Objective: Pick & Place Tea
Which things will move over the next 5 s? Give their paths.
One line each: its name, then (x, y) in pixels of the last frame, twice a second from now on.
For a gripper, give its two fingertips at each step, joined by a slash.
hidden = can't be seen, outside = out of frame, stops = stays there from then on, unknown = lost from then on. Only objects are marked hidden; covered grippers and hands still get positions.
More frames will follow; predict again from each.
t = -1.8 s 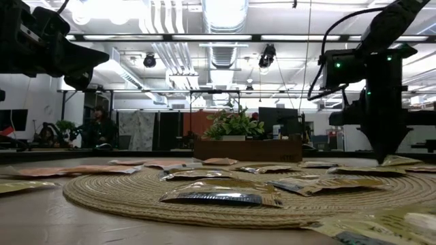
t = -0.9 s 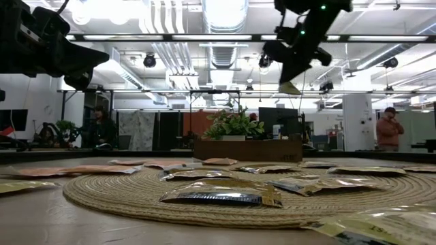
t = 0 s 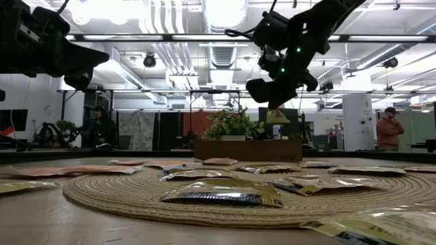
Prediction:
yellow tea packet: (277, 117) (273, 123) (273, 130) (275, 134) (275, 136) stops
robot's right gripper: (270, 108)/(270, 108) (268, 114)/(269, 114) (269, 121)/(269, 121) (271, 125)/(272, 125) (272, 127)/(272, 127) (268, 128)/(275, 127) (265, 128)/(277, 126) (255, 85)/(266, 84) (268, 70)/(277, 70) (290, 80)/(296, 81) (310, 70)/(313, 75)

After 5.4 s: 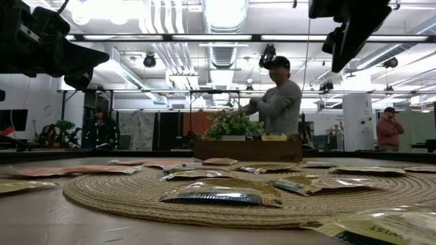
robot's right gripper: (345, 59)/(336, 71) (394, 55)/(377, 72) outside outside outside outside/(424, 142) outside/(427, 165) outside outside outside outside

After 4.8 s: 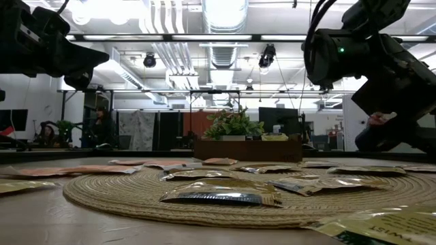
yellow tea packet: hidden hidden hidden hidden hidden hidden hidden hidden hidden (428, 157) (362, 146)
robot's right gripper: outside outside outside outside outside outside outside outside outside (402, 147)/(402, 147) (334, 129)/(334, 129)

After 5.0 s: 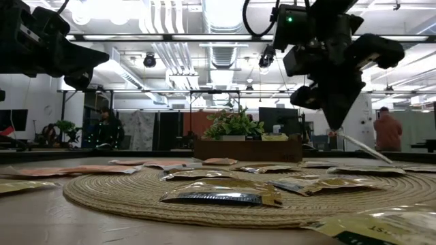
yellow tea packet: (362, 146) (336, 153) (310, 159) (305, 161) (305, 161) (305, 161) (305, 161) (306, 162) (310, 162) (310, 161) (292, 159)
robot's right gripper: (334, 129)/(334, 129) (318, 121)/(318, 121) (296, 109)/(296, 109) (296, 122)/(293, 123) (290, 140)/(283, 144) (297, 149)/(287, 155) (299, 148)/(288, 155) (306, 149)/(295, 158) (302, 152)/(298, 154) (300, 153)/(300, 153) (282, 129)/(282, 129)

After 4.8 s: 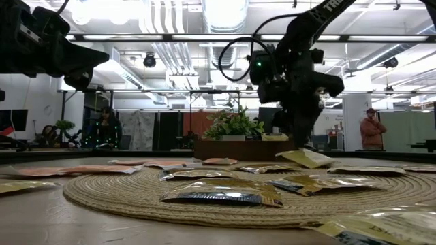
yellow tea packet: (305, 158) (272, 161) (272, 161) (272, 161) (272, 161) (272, 161) (272, 161) (272, 161) (272, 160) (272, 160) (270, 145)
round woven placemat: (258, 193) (258, 193) (258, 193) (258, 193) (258, 193) (258, 193) (258, 193) (257, 193) (256, 193) (255, 193) (246, 194)
robot's right gripper: (297, 145)/(297, 145) (275, 119)/(274, 119) (270, 121)/(270, 121) (255, 117)/(256, 121) (253, 119)/(263, 125) (267, 130)/(277, 135) (263, 144)/(274, 147) (253, 157)/(264, 158) (255, 163)/(267, 163) (256, 164)/(262, 164) (254, 141)/(256, 141)

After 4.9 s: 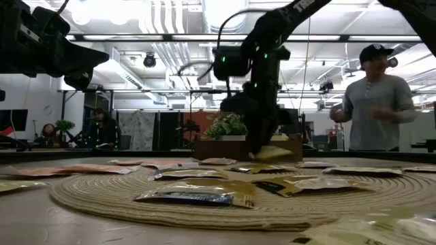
yellow tea packet: (270, 152) (267, 113) (271, 112) (277, 123) (277, 127) (276, 129) (275, 134) (275, 140) stops
robot's right gripper: (256, 151)/(257, 152) (255, 105)/(256, 105) (262, 107)/(264, 107) (268, 117)/(270, 117) (269, 120)/(271, 119) (266, 122)/(272, 120) (263, 122)/(275, 119) (259, 105)/(270, 103) (252, 83)/(261, 84) (248, 77)/(256, 78) (245, 77)/(251, 77)

